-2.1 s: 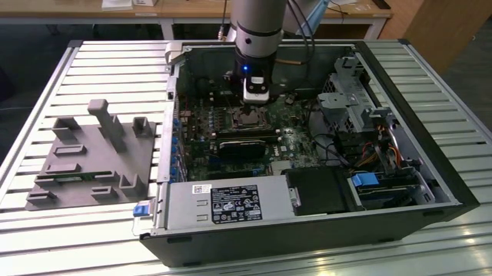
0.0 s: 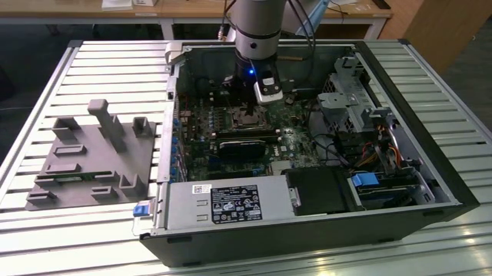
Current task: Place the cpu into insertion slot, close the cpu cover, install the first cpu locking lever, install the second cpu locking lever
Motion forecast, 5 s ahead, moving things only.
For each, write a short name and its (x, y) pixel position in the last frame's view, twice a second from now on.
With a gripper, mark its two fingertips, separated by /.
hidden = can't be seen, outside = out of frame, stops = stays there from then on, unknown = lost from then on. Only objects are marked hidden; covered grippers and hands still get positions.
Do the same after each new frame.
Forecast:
gripper: (251, 116)/(251, 116) (252, 116)/(252, 116) (253, 116)/(252, 116) (252, 116)/(252, 116) (252, 116)/(252, 116) (251, 116)/(251, 116) (251, 116)/(250, 116) (249, 117)/(249, 117) (246, 117)/(246, 117) (242, 117)/(242, 117) (239, 118)/(239, 118)

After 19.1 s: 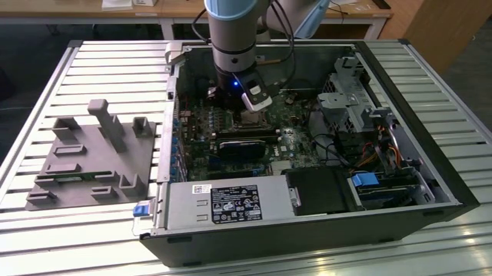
gripper: (239, 120)/(238, 120) (239, 120)/(238, 120) (240, 119)/(240, 119) (244, 119)/(244, 119) (249, 119)/(249, 119) (250, 118)/(250, 118) (251, 112)/(250, 112) stops

